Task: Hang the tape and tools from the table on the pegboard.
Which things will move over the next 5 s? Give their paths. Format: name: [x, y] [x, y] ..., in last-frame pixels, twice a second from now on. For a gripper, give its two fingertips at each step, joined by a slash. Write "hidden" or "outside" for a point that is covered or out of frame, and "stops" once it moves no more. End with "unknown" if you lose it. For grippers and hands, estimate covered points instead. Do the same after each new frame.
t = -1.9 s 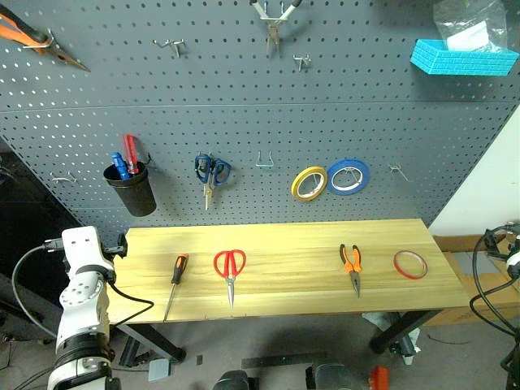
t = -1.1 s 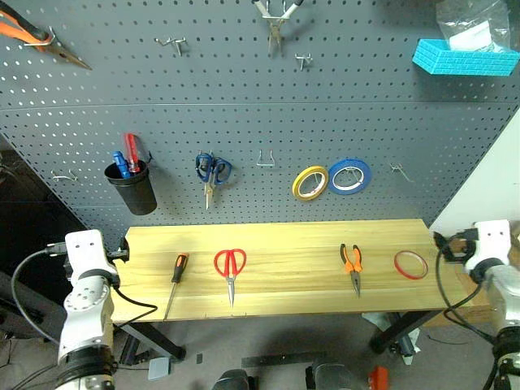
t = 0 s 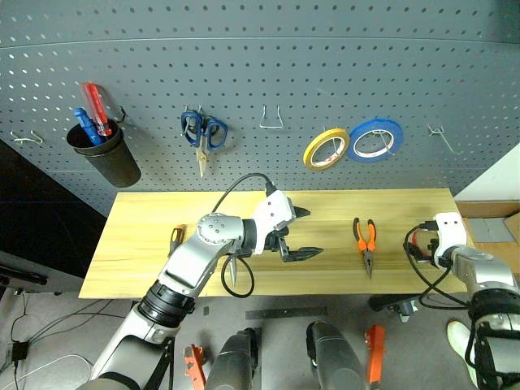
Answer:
red tape roll: [429, 245] [428, 244] [447, 229] [460, 157] [431, 135] [421, 135] [419, 135] [417, 135] [414, 136] [418, 138] [423, 139]
orange and black pliers: [366, 245] [370, 245] [368, 243] [364, 240] [363, 238] [361, 236] [358, 234] [353, 232] [348, 229] [284, 122] [253, 64]
red-handled scissors: [232, 249] [236, 247] [233, 247] [232, 246] [230, 246] [227, 245] [226, 245] [224, 245] [223, 245] [224, 244] [226, 242]
black and orange screwdriver: [174, 251] [177, 248] [173, 249] [172, 249] [169, 251] hidden hidden hidden [162, 255] [165, 252] [168, 250]
left gripper: [323, 249]/[310, 213] [328, 255]/[317, 216] [338, 252]/[328, 212] [353, 240]/[342, 198] [350, 234]/[339, 192] [299, 244]/[294, 207] [274, 243]/[268, 209] [256, 235]/[244, 205] [239, 227]/[221, 201] [221, 194]/[192, 177] [228, 169]/[195, 154]
right gripper: [408, 245]/[431, 245] [409, 243]/[427, 240] [430, 234]/[439, 230] [434, 170]/[443, 165] [409, 160]/[430, 155] [360, 217]/[385, 214] [348, 229]/[368, 227] [344, 227]/[360, 225] [340, 225]/[352, 223] [277, 129]/[291, 126] [248, 79]/[262, 75]

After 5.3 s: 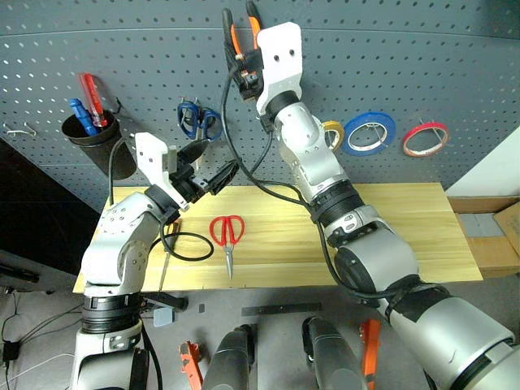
orange and black pliers: [247, 54] [263, 76] [275, 97] [273, 103] [268, 104] [267, 104] [262, 104] stops
red-handled scissors: [227, 241] [229, 239] [231, 237] [230, 238] [229, 238] [228, 237] [227, 235] [203, 182] [191, 144] [196, 141] [190, 134]
left gripper: [243, 156]/[209, 139] [245, 158]/[215, 140] [246, 162]/[217, 143] [244, 195]/[216, 184] [241, 238]/[218, 234] [234, 244]/[222, 244] [228, 242]/[221, 242] [204, 197]/[194, 195] [195, 164]/[181, 160] [203, 188]/[182, 184] [190, 228]/[161, 228]
right gripper: [243, 71]/[256, 66] [251, 84]/[280, 81] [255, 94]/[305, 93] [249, 147]/[293, 137] [241, 211]/[266, 183] [246, 227]/[267, 196] [261, 221]/[282, 190] [271, 200]/[293, 167] [275, 184]/[298, 148] [266, 197]/[288, 163] [242, 228]/[264, 198]

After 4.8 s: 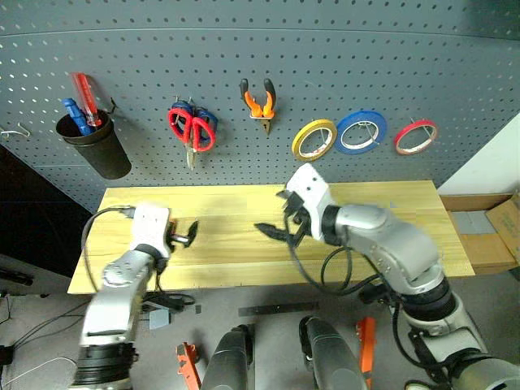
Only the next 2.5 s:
black and orange screwdriver: [165, 247] [164, 245] [157, 221] [150, 197] [108, 129] [57, 59]
left gripper: [197, 221]/[169, 221] [178, 239]/[149, 237] [167, 212]/[146, 212] [155, 186]/[144, 186] [116, 121]/[100, 122] [68, 55]/[49, 58]
right gripper: [254, 225]/[276, 194] [223, 233]/[245, 203] [230, 227]/[249, 193] [236, 222]/[253, 182] [231, 201]/[252, 160] [227, 180]/[249, 140]

